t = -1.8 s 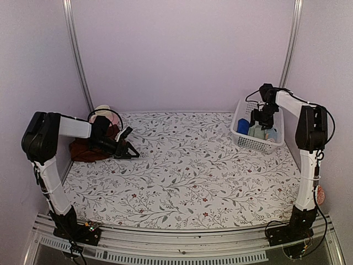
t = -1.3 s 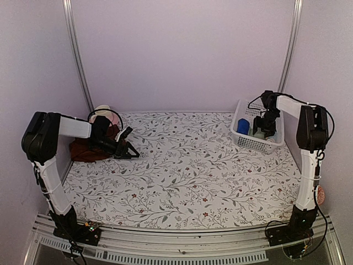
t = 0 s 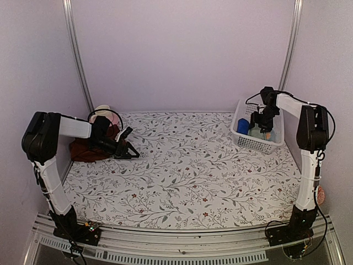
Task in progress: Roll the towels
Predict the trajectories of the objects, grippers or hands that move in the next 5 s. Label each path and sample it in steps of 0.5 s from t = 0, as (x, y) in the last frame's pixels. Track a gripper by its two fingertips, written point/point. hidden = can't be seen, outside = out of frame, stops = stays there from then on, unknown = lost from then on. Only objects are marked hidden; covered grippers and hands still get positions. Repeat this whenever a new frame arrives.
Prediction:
dark red towel: (98, 145) (98, 145) (98, 145) (98, 145) (98, 145) (98, 145) (98, 145) (98, 145) (111, 151) (135, 161) (146, 165)
white plastic basket: (258, 128) (258, 128) (258, 128) (258, 128) (268, 128) (275, 129) stops
rolled pale green towel: (256, 132) (256, 132) (256, 132) (257, 132) (268, 134) (275, 135) (274, 134) hidden (274, 134) (274, 134) hidden
rolled dark blue towel: (243, 127) (243, 127) (243, 127) (243, 127) (256, 132) (263, 134) (263, 133) hidden hidden (263, 133) hidden
rolled light blue and orange towel: (270, 135) (270, 135) (270, 135) (270, 135) (279, 135) (285, 135) (285, 135) hidden hidden hidden hidden
robot's left gripper: (131, 157)/(139, 156) (126, 153)/(134, 152) (104, 139)/(114, 139) (98, 145)/(109, 146) (99, 145)/(109, 146) (94, 141)/(104, 144) (90, 143)/(100, 148) (101, 153)/(107, 157) (117, 158)/(117, 158) (164, 170)/(164, 175) (122, 126)/(131, 134)
robot's right gripper: (249, 128)/(260, 131) (251, 113)/(269, 116) (226, 112)/(245, 110) (232, 125)/(249, 119) (248, 132)/(265, 126) (256, 134)/(274, 129) (236, 108)/(256, 105) (198, 123)/(216, 115) (193, 134)/(213, 124) (205, 123)/(225, 115) (185, 137)/(203, 127)

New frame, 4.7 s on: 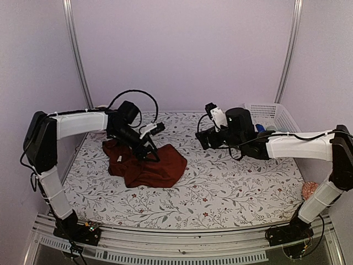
dark red towel: (146, 165) (146, 165) (146, 165) (146, 165) (146, 165) (146, 165) (149, 161) (161, 151) (175, 148) (183, 158) (192, 159)
robot's left gripper: (156, 151)/(159, 161) (109, 135)/(120, 144) (105, 136)/(115, 145) (108, 140)/(117, 147) (109, 144)/(113, 147) (111, 145)/(111, 145) (109, 131)/(109, 131) (98, 119)/(98, 119) (93, 128)/(93, 128) (100, 141)/(100, 141) (109, 157)/(109, 169)
robot's right gripper: (196, 134)/(215, 125) (177, 137)/(194, 127) (171, 138)/(188, 129) (167, 140)/(184, 133) (163, 147)/(178, 143) (165, 147)/(169, 146) (172, 144)/(172, 144) (195, 115)/(195, 115) (227, 115)/(227, 115) (238, 118)/(238, 118) (244, 113)/(244, 113)

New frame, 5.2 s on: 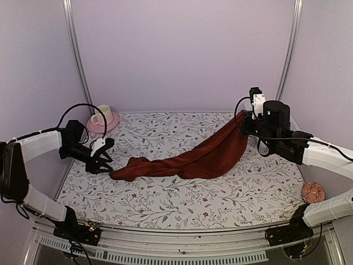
dark red towel: (195, 159) (195, 160) (194, 161) (194, 161) (194, 160) (189, 159) (180, 161) (174, 163) stops
robot's left gripper: (112, 161)/(112, 170) (113, 164)/(116, 166) (110, 169)/(114, 171) (115, 172)/(118, 174) (117, 176)/(117, 176) (111, 130)/(111, 130) (103, 120)/(103, 120) (110, 167)/(110, 184) (116, 173)/(116, 180) (115, 178)/(115, 183) (114, 180)/(114, 182)
robot's right gripper: (244, 113)/(244, 113) (242, 118)/(242, 118) (240, 119)/(240, 119) (239, 120)/(239, 120) (240, 116)/(241, 116) (237, 106)/(237, 106) (248, 97)/(249, 97) (243, 140)/(243, 140) (238, 145)/(238, 145) (234, 145)/(235, 145) (231, 149)/(231, 149)

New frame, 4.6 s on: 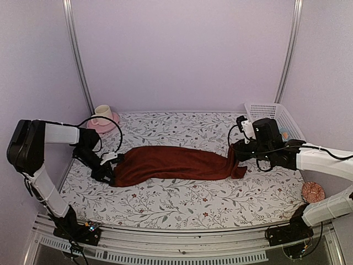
dark red towel: (173, 165) (173, 165) (174, 164) (157, 163) (155, 167) stops
robot's left gripper: (114, 178)/(114, 183) (114, 181)/(114, 182) (112, 172)/(112, 172) (82, 137)/(82, 137) (76, 138)/(76, 138) (79, 139)/(79, 139) (81, 143)/(81, 143) stops
robot's right gripper: (234, 146)/(234, 146) (231, 149)/(231, 148) (231, 148)/(231, 147) (219, 164)/(219, 163) (197, 180)/(201, 172) (190, 182)/(197, 170) (194, 191)/(199, 184) (198, 190)/(200, 187) (201, 190)/(203, 187) (203, 188)/(205, 185) (203, 187)/(204, 187)

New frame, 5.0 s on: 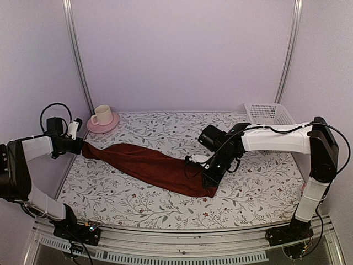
dark red towel: (156, 168) (155, 148) (158, 140) (165, 141) (173, 147) (175, 149) (176, 151) (178, 153) (177, 152) (176, 151) (177, 149)
robot's left gripper: (83, 144)/(83, 144) (82, 123)/(82, 123) (72, 94)/(72, 94) (94, 108)/(94, 108) (108, 126)/(108, 126) (99, 112)/(99, 112) (91, 110)/(91, 110) (112, 130)/(112, 130) (113, 128)/(113, 128) (108, 123)/(108, 123) (107, 131)/(107, 131)
robot's right gripper: (203, 187)/(204, 187) (215, 155)/(215, 154) (248, 97)/(248, 97) (242, 108)/(242, 108) (231, 114)/(231, 114) (240, 113)/(241, 113) (258, 121)/(259, 121) (246, 125)/(246, 125) (236, 119)/(237, 119) (240, 120)/(240, 120) (247, 121)/(247, 121)

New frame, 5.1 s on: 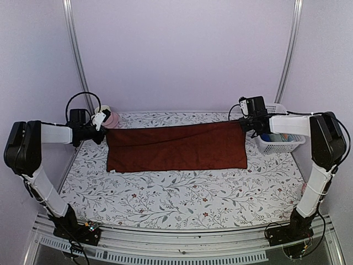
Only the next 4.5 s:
dark red towel: (177, 148) (177, 153) (176, 157) stops
robot's left gripper: (108, 131)/(108, 131) (107, 133)/(107, 133) (107, 145)/(107, 145) (108, 155)/(108, 155) (106, 159)/(106, 159) (106, 161)/(106, 161) (104, 161)/(104, 161) (104, 161)/(105, 165) (92, 146)/(96, 157) (100, 149)/(105, 156)
robot's right gripper: (248, 120)/(248, 120) (249, 133)/(249, 133) (248, 142)/(249, 141) (253, 151)/(253, 151) (253, 154)/(253, 154) (252, 157)/(252, 157) (253, 158)/(253, 158) (250, 160)/(255, 158) (248, 156)/(264, 151) (237, 142)/(254, 138)

